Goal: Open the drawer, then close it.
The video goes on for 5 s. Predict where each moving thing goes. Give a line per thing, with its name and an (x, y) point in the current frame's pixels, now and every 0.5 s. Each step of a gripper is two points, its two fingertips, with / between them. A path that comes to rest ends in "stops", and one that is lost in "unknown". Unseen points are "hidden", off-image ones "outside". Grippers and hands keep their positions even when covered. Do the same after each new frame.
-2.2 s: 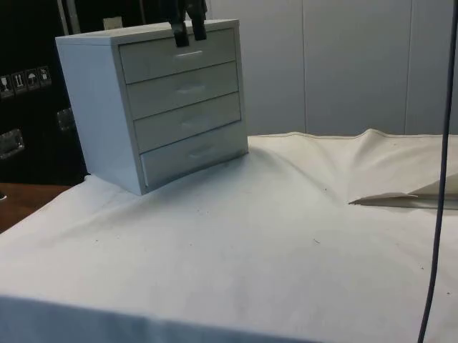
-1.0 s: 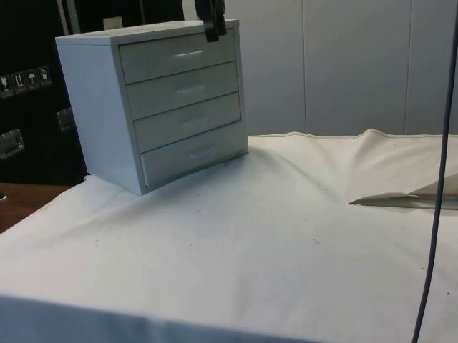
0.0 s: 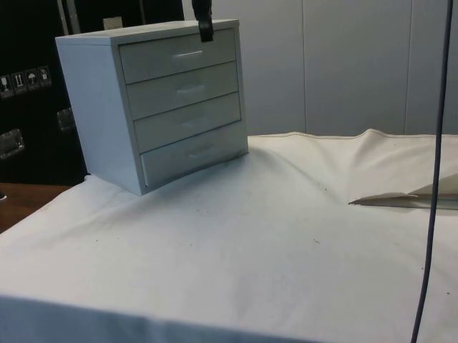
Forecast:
black two-finger gripper: (207, 40)/(208, 34) (209, 37)/(208, 32) (206, 36)/(200, 32) (210, 36)/(200, 31) (212, 38)/(197, 33) (213, 41)/(195, 34) (211, 46)/(190, 37) (209, 52)/(187, 39) (211, 57)/(188, 42) (214, 63)/(190, 45) (214, 67)/(191, 48)

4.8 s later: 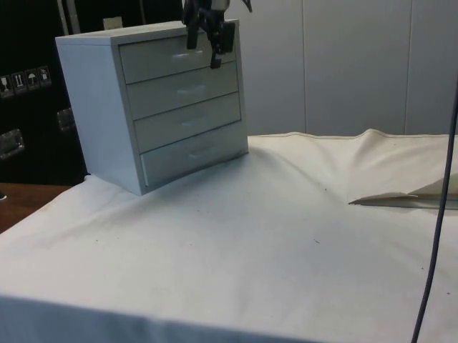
white drawer with handle: (178, 56) (178, 56) (178, 56) (178, 56) (181, 54) (185, 53) (189, 53) (194, 56) (199, 58) (203, 60) (205, 61)
black two-finger gripper: (215, 66)/(191, 47) (213, 68)/(192, 50) (210, 69)/(192, 54) (208, 71)/(192, 57) (208, 64)/(198, 55) (209, 58)/(204, 53) (215, 57)/(212, 54) (225, 61)/(221, 58) (237, 64)/(234, 61) (244, 66)/(240, 63) (248, 67)/(244, 63)

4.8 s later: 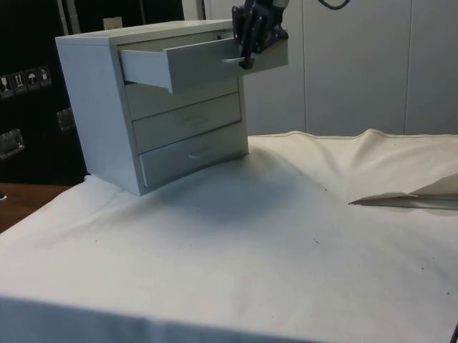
white drawer with handle: (204, 60) (205, 63) (203, 75) stops
black two-finger gripper: (246, 67)/(243, 64) (252, 67)/(245, 61) (267, 69)/(235, 49) (273, 82)/(238, 61) (278, 93)/(240, 71) (279, 96)/(241, 74) (276, 99)/(245, 80) (272, 103)/(249, 86) (267, 101)/(253, 91) (257, 95)/(254, 92) (249, 89)/(246, 87)

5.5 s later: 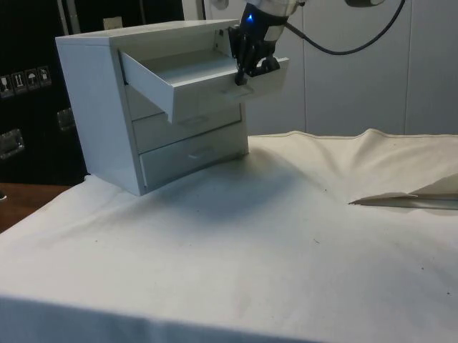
white drawer with handle: (203, 75) (202, 74) (201, 72) (200, 70) (198, 67) (195, 64) (191, 60) (187, 57) (183, 56) (179, 56) (177, 56)
black two-finger gripper: (241, 83)/(238, 81) (239, 80)/(236, 77) (236, 76)/(234, 73) (233, 71)/(230, 68) (228, 66)/(225, 63) (221, 61)/(218, 58) (213, 57)/(211, 54) (205, 52)/(203, 49) (199, 51)/(197, 48) stops

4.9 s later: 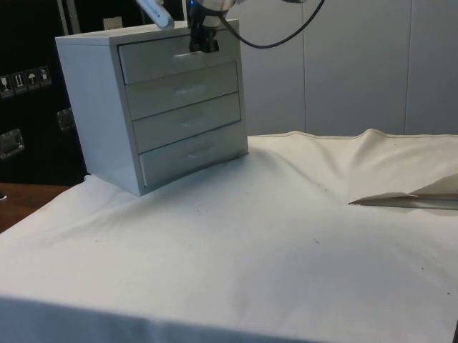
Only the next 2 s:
black two-finger gripper: (194, 51)/(192, 48) (203, 52)/(200, 49) (210, 56)/(205, 45) (217, 60)/(209, 42) (223, 63)/(213, 39)

